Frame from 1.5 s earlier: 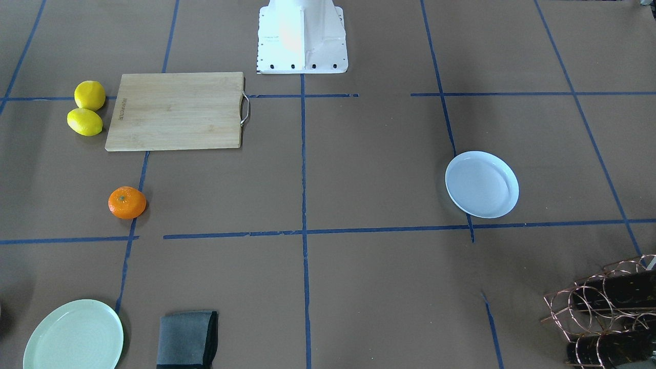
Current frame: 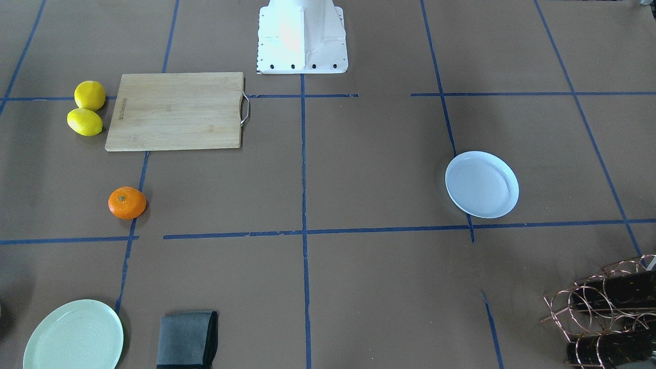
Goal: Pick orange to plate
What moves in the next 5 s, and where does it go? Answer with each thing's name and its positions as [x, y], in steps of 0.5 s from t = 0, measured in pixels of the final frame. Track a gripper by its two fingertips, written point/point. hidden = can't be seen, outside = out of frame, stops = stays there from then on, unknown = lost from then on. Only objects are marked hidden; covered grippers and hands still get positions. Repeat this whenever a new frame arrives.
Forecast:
pale blue plate: [482, 184] [482, 184] [482, 184] [482, 184] [475, 184] [469, 183] [428, 191] [368, 194] [300, 188] stops
robot's left gripper: outside outside/[636, 131] [583, 162]/[550, 154] [537, 176]/[517, 175] [518, 186]/[501, 185] [505, 185]/[504, 185] [476, 189]/[475, 189] [378, 194]/[377, 194] [336, 187]/[335, 187] [350, 186]/[327, 184] [423, 168]/[384, 160]

